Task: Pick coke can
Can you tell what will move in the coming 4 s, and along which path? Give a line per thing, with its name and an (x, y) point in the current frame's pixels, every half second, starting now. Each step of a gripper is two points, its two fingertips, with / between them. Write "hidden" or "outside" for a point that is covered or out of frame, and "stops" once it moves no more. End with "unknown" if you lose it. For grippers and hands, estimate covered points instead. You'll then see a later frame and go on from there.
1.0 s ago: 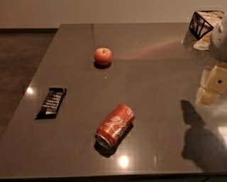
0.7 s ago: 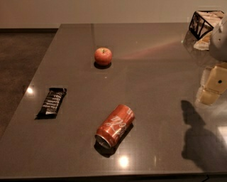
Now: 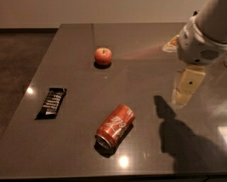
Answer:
red coke can: (115, 126) (115, 126) (115, 126) (115, 126) (115, 126) (115, 123) (117, 114) (118, 105) (120, 91)
robot gripper: (163, 49)/(176, 108) (135, 59)/(156, 116) (117, 71)/(146, 126) (104, 84)/(142, 137) (98, 95)/(137, 141) (99, 101)/(134, 138) (105, 97)/(133, 127) (111, 94)/(131, 115) (113, 79)/(133, 101)

